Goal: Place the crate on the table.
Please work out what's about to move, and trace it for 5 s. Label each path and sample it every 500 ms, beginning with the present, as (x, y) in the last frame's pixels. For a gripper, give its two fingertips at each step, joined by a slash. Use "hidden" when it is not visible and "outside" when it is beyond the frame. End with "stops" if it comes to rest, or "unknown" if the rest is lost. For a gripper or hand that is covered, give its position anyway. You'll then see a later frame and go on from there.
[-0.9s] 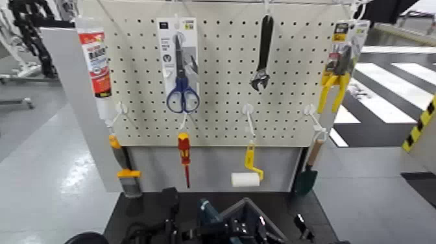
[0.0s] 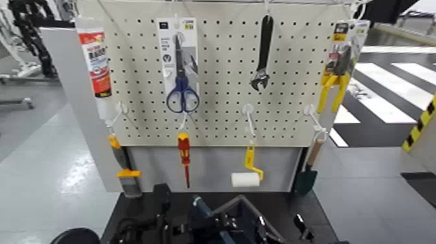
dark blue crate with handle: (230, 233) (219, 228) (211, 227) (206, 227) (203, 226) (203, 228) (204, 230) stops
robot's left gripper: (238, 224)/(238, 223) (229, 213)/(229, 213) (229, 210)/(229, 209) (225, 208)/(225, 207) (221, 201)/(221, 200) (224, 203)/(224, 203) (224, 209)/(223, 198) (224, 212)/(221, 191) (216, 218)/(218, 198) (190, 217)/(204, 203) (164, 207)/(187, 204)

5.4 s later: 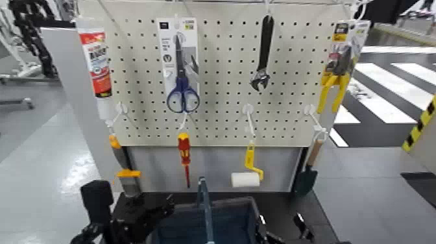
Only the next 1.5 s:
robot's left gripper: (144, 199)/(172, 201) (130, 198)/(164, 204) (117, 208)/(155, 210) (117, 210)/(156, 212)

